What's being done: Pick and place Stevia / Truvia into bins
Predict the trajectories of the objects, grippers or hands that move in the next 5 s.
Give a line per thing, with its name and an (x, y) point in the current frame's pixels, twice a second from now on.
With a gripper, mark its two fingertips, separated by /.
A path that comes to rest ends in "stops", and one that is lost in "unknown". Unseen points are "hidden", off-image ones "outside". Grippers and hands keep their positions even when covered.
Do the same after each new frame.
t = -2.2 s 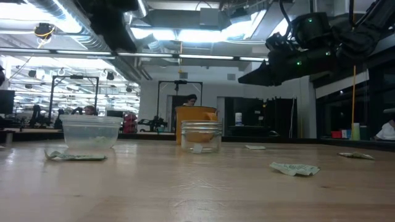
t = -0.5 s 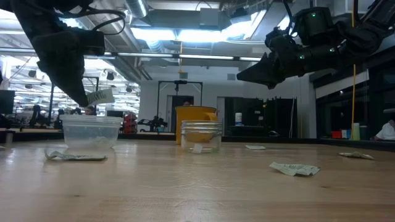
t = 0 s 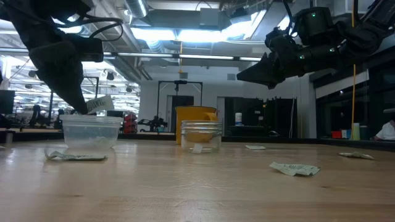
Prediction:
pale green sweetener packet: (99, 104) (96, 129) (96, 136) (96, 142) stops
robot's left gripper: (85, 113)/(85, 113) (89, 112)/(89, 111) (91, 110)/(90, 109) (113, 79)/(113, 79) (120, 70)/(120, 70) (119, 63)/(119, 63) (121, 60)/(121, 60) (125, 51)/(125, 51) stops
robot's right gripper: (237, 76)/(237, 77) (237, 76)/(237, 77) (238, 83)/(238, 84) (241, 89)/(241, 90) (243, 94)/(243, 94) (284, 98)/(284, 98) (333, 107)/(333, 107) (353, 126)/(353, 126) (366, 131)/(364, 128) (348, 145)/(351, 138) (349, 152)/(356, 145)

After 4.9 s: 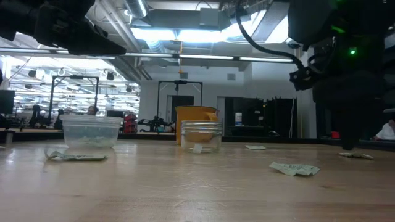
pale green sweetener packet: (356, 155) (356, 155) (352, 154) (349, 154) (326, 152) (293, 140) (280, 117) (272, 98) (259, 90) (238, 84) (217, 78)
robot's right gripper: (350, 152)/(355, 145) (351, 165)/(360, 157) (353, 171)/(361, 166) (356, 169)/(357, 168) (328, 156)/(328, 156) (291, 144)/(291, 144) (280, 101)/(280, 101) (271, 91)/(271, 91) (266, 81)/(266, 81) (246, 74)/(246, 74) (222, 73)/(222, 73)

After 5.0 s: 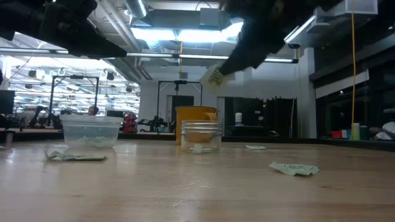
pale green sweetener packet: (217, 78) (206, 96) (206, 112) (201, 123) (201, 129) (204, 140) stops
robot's right gripper: (222, 73)/(222, 73) (211, 89)/(211, 89) (209, 105)/(209, 105) (204, 117)/(204, 117) (204, 124)/(204, 124) (203, 121)/(203, 122) (212, 85)/(212, 86) (236, 89)/(236, 89) (255, 110)/(255, 110) (251, 109)/(253, 110) (246, 107)/(256, 115)

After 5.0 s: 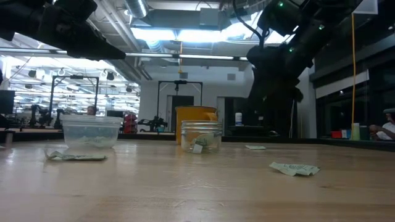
pale green sweetener packet: (256, 147) (256, 147) (256, 147) (256, 147) (255, 146) (254, 144) (256, 144) (254, 113) (249, 73) (241, 66) (234, 63)
robot's right gripper: (246, 107)/(256, 115) (249, 109)/(261, 118) (246, 124)/(258, 128) (254, 150)/(266, 147) (254, 154)/(266, 151) (258, 153)/(262, 152) (260, 150)/(260, 150) (254, 115)/(254, 115) (253, 76)/(253, 76) (245, 67)/(245, 67) (239, 60)/(239, 60)

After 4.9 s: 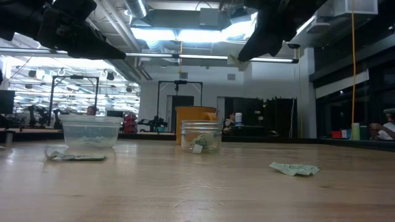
pale green sweetener packet: (237, 62) (222, 70) (210, 79) (206, 90) (204, 99) (203, 108) (202, 117) (206, 121) (207, 125) (205, 128) (203, 131)
robot's right gripper: (239, 60)/(239, 60) (224, 71)/(224, 71) (221, 79)/(221, 79) (210, 90)/(210, 90) (209, 102)/(209, 102) (211, 116)/(211, 116) (211, 116)/(211, 116) (211, 115)/(212, 117) (207, 114)/(208, 117) (215, 115)/(215, 117) (221, 82)/(221, 82)

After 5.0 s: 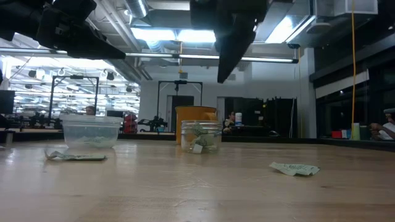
pale green sweetener packet: (295, 169) (295, 169) (295, 169) (295, 169) (295, 169) (295, 169) (297, 169) (299, 168) (291, 165) (271, 119) (238, 83)
robot's left gripper: (124, 56)/(124, 56) (123, 54)/(123, 54) (120, 41)/(119, 40) (115, 37)/(115, 37) (123, 46)/(123, 46) stops
robot's right gripper: (221, 82)/(221, 82) (233, 64)/(233, 64) (282, 26)/(281, 29) (295, 34)/(293, 37) (293, 92)/(290, 95) (288, 101)/(279, 106) (303, 177)/(290, 163) (300, 184)/(293, 173) (293, 176)/(292, 175) (274, 121)/(274, 121) (238, 78)/(238, 78)

